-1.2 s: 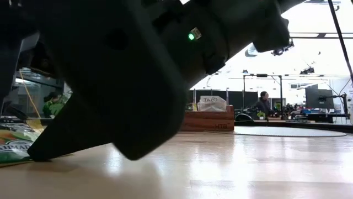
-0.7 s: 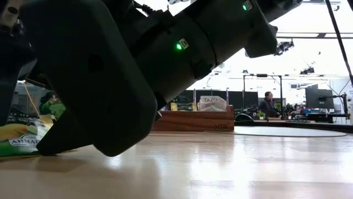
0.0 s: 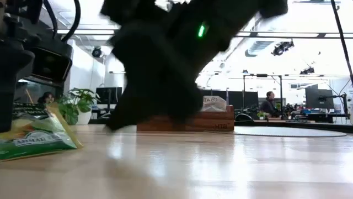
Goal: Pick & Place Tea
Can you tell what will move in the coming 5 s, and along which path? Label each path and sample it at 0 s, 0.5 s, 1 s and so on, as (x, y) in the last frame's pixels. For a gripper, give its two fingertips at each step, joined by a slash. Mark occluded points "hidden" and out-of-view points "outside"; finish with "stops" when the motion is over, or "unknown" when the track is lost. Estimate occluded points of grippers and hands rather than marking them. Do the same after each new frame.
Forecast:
green Ahmad tea packet: (33, 133) (86, 121) (146, 88) (176, 75) (181, 87) (180, 100) (181, 104) (180, 106) stops
robot's left gripper: outside (61, 118)/(61, 117) (136, 74)/(136, 74) (168, 65)/(168, 65) (179, 81)/(179, 81) (174, 92)/(174, 92) (172, 97)/(172, 97) (173, 94)/(172, 97) (171, 78)/(172, 78) (129, 57)/(127, 51) (106, 63)/(102, 57)
robot's right gripper: (106, 131)/(106, 131) (213, 100)/(213, 100) (240, 82)/(240, 82) (242, 88)/(242, 88) (247, 94)/(247, 94) (247, 94)/(247, 94) (246, 93)/(246, 93) (246, 93)/(246, 93) (261, 70)/(261, 70) (281, 44)/(281, 44) (284, 30)/(284, 30)

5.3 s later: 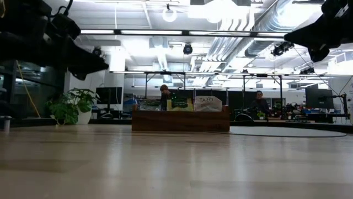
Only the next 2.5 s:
robot's left gripper: (106, 60)/(101, 54) (105, 47)/(99, 40) (104, 48)/(97, 42) (101, 70)/(95, 66) (99, 74)/(93, 71) (99, 74)/(93, 71)
robot's right gripper: (284, 38)/(284, 38) (285, 21)/(285, 21) (282, 39)/(282, 39) (279, 43)/(279, 43) stops

